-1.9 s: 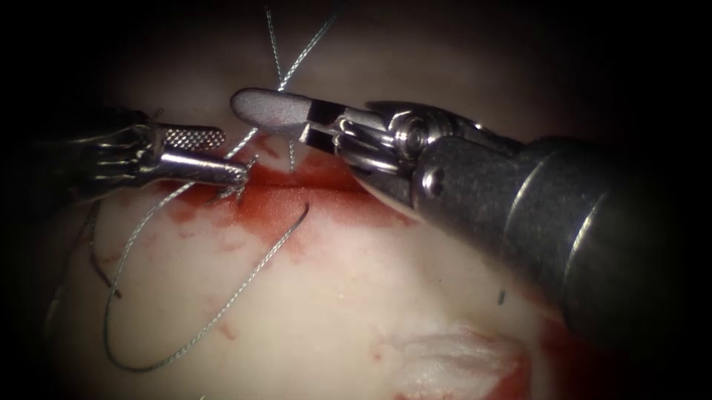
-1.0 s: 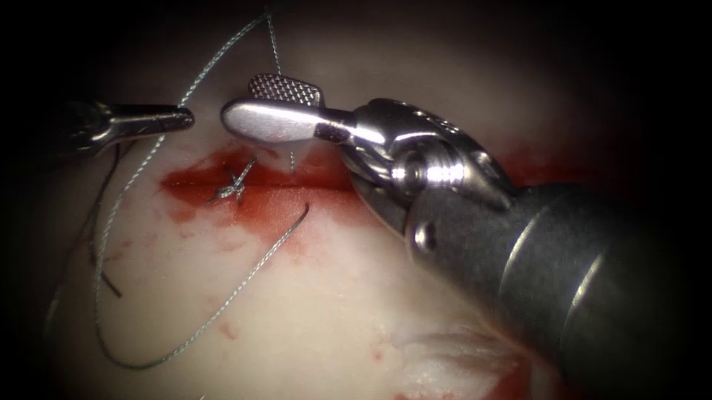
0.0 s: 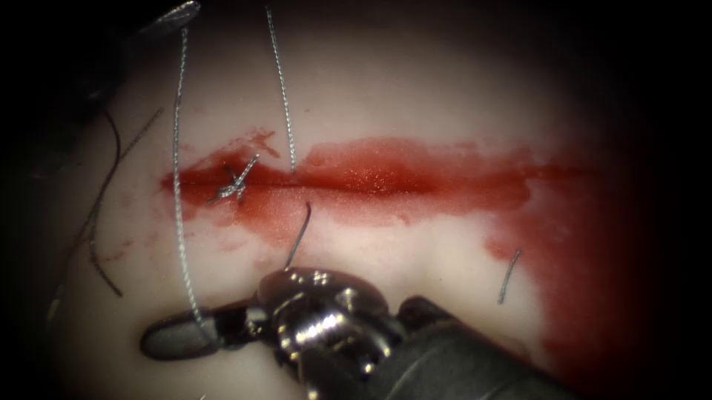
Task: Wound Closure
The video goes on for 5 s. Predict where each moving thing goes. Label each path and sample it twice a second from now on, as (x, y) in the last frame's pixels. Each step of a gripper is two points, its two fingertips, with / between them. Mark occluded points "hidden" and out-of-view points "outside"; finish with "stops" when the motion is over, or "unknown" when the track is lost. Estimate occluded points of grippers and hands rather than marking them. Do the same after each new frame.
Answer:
blue-green braided suture thread: (240, 178) (241, 166) (245, 136) (246, 120) (243, 127) (268, 122) (285, 125) (271, 117) (296, 128) (285, 129) (293, 129)
left gripper: (197, 4)/(199, 11) (191, 77)/(194, 86) (186, 126)/(189, 137) (172, 139)/(175, 150) (159, 140)/(163, 151) (206, 85)/(209, 96) (247, 93)/(251, 105) (214, 121)/(217, 132) (207, 143)/(210, 155) (196, 126)/(201, 138) (218, 93)/(222, 104)
right gripper: (141, 339)/(141, 346) (129, 303)/(129, 311) (134, 194)/(133, 202) (184, 107)/(181, 116) (236, 86)/(233, 93) (212, 150)/(210, 162) (188, 216)/(189, 227) (187, 142)/(186, 151) (209, 96)/(206, 104) (225, 95)/(222, 103) (226, 121)/(225, 130)

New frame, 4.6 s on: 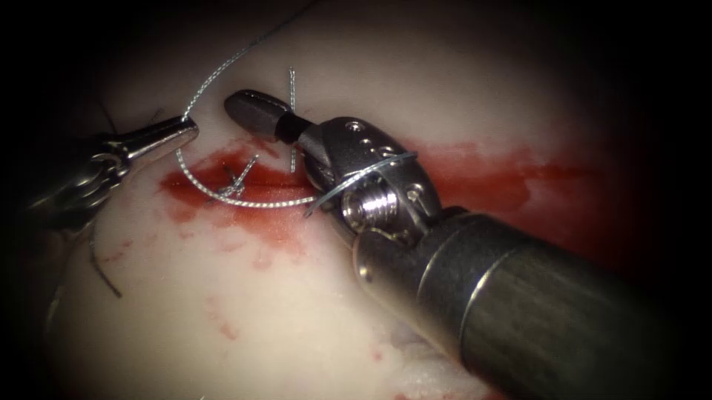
blue-green braided suture thread: (280, 129) (296, 129) (311, 130) (325, 130) (329, 128) (334, 127) (336, 125) (331, 119) (326, 114) (322, 110) (319, 109)
left gripper: (194, 121)/(198, 132) (224, 87)/(228, 97) (254, 52)/(258, 62) (276, 29)/(279, 39) (266, 52)/(269, 62) (255, 74)/(259, 86) (247, 93)/(250, 106) (247, 98)/(251, 111) (248, 104)/(251, 117) (250, 107)/(253, 121) (253, 109)/(257, 123)
right gripper: (228, 97)/(225, 104) (226, 128)/(225, 137) (224, 159)/(225, 169) (226, 176)/(227, 187) (241, 140)/(241, 150) (256, 103)/(254, 113) (268, 75)/(264, 84) (264, 80)/(261, 89) (261, 85)/(258, 93) (265, 95)/(262, 104) (281, 113)/(278, 123)

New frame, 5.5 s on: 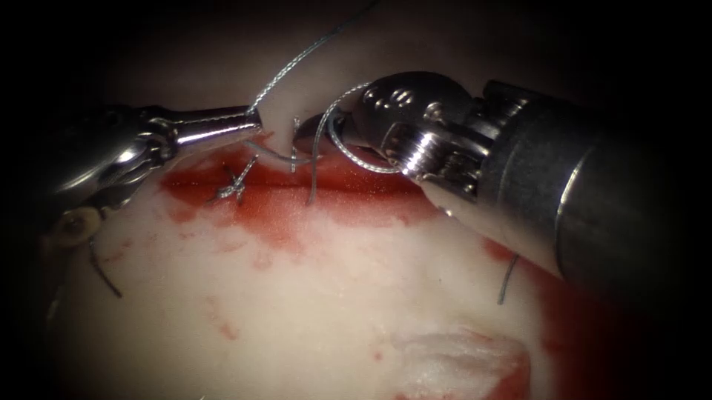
blue-green braided suture thread: (317, 107) (310, 113) (299, 117) (274, 113) (290, 112) (306, 111) (303, 102) (266, 101) (242, 104) stops
left gripper: (257, 111)/(261, 126) (250, 98)/(255, 113) (237, 77)/(241, 92) (197, 30)/(200, 39) (200, 34)/(203, 44) (203, 38)/(207, 49) (171, 54)/(174, 64) (113, 88)/(115, 98) (85, 107)/(87, 117) (86, 110)/(88, 120) (90, 111)/(92, 121)
right gripper: (296, 131)/(294, 143) (287, 129)/(284, 141) (278, 125)/(275, 136) (268, 111)/(264, 122) (269, 92)/(265, 102) (270, 72)/(265, 81) (272, 80)/(265, 107) (320, 88)/(297, 126) (330, 108)/(297, 138) (307, 130)/(269, 153) (290, 133)/(271, 146)

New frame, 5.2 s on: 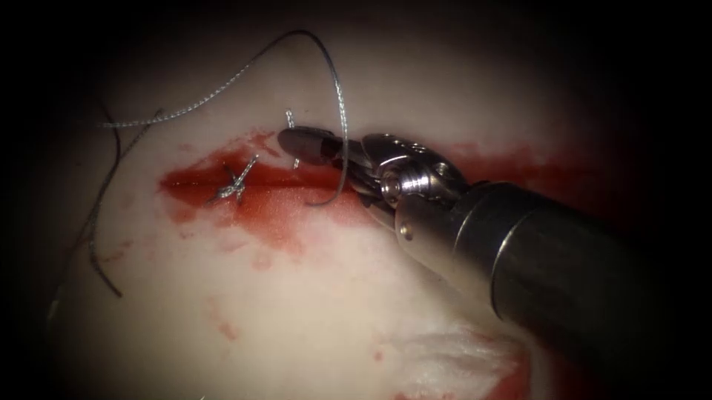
blue-green braided suture thread: (245, 107) (259, 116) (256, 114) (254, 112) (261, 118) (267, 124) (275, 126) (268, 123) (261, 119) (258, 133) (264, 165)
left gripper: (91, 111)/(93, 121) (95, 111)/(97, 121) (98, 119)/(100, 130) (101, 127)/(103, 139) (143, 112)/(146, 125) (184, 97)/(188, 112) (206, 90)/(211, 105) (186, 99)/(191, 115) (165, 109)/(171, 125) (155, 123)/(160, 139) (139, 113)/(144, 127)
right gripper: (283, 132)/(278, 139) (310, 63)/(307, 71) (343, 32)/(328, 43) (375, 0)/(349, 16) (302, 90)/(287, 105) (228, 180)/(224, 195) (178, 229)/(181, 243) (193, 165)/(194, 177) (209, 100)/(207, 111) (225, 46)/(221, 55) (262, 67)/(259, 77)

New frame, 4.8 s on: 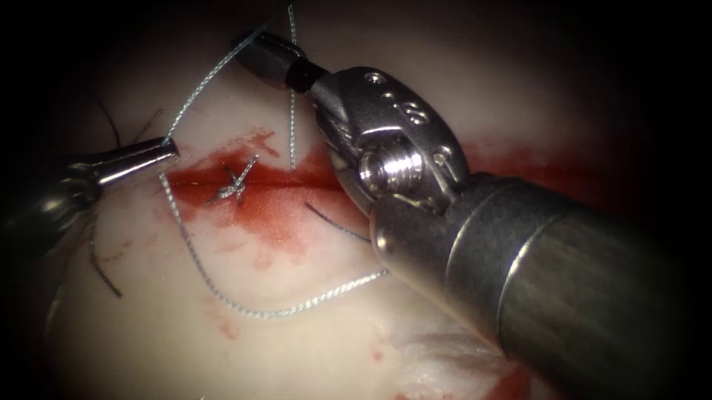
blue-green braided suture thread: (263, 180) (267, 142) (307, 96) (304, 96) (302, 97) (299, 98) (270, 108) (265, 122) (258, 113) (251, 103) (255, 102)
left gripper: (172, 142)/(178, 158) (89, 69)/(93, 80) outside outside (147, 3)/(151, 12) (168, 26)/(172, 37) (171, 123)/(177, 137) (156, 201)/(162, 217) (151, 156)/(157, 169) (146, 110)/(151, 122) (158, 111)/(164, 122)
right gripper: (236, 37)/(231, 46) (301, 112)/(299, 123) (314, 258)/(318, 272) (346, 203)/(348, 217) (378, 149)/(378, 161) (301, 139)/(300, 150) (265, 43)/(260, 53) (289, 11)/(284, 22) (265, 48)/(260, 59) (240, 85)/(237, 95) (237, 91)/(234, 101)

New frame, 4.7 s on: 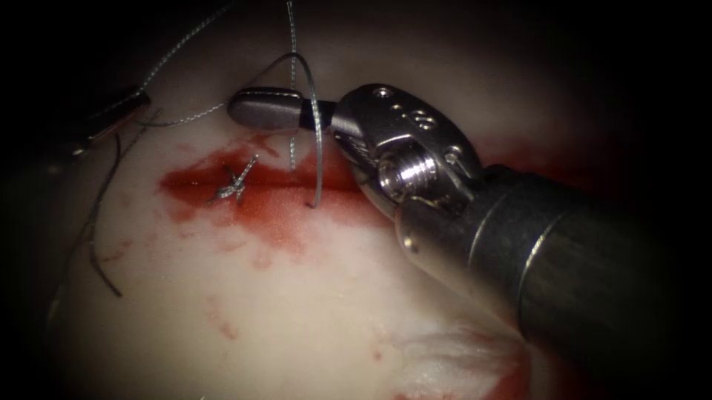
blue-green braided suture thread: (248, 99) (260, 105) (272, 111) (284, 117) (295, 113) (306, 109) (305, 107) (297, 109) (293, 109) (296, 105) (298, 102)
left gripper: (144, 92)/(149, 103) (168, 124)/(173, 135) (192, 156)/(197, 167) (217, 188)/(221, 199) (241, 127)/(245, 137) (266, 66)/(269, 76) (278, 32)/(281, 42) (281, 43)/(284, 55) (275, 71)/(278, 83) (266, 96)/(269, 109) (256, 122)/(260, 134)
right gripper: (230, 100)/(228, 110) (241, 86)/(238, 96) (253, 71)/(248, 81) (264, 57)/(258, 67) (261, 67)/(247, 100) (258, 78)/(237, 133) (243, 100)/(225, 168) (219, 134)/(215, 185) (208, 132)/(206, 143) (218, 97)/(215, 107) (227, 62)/(223, 71)

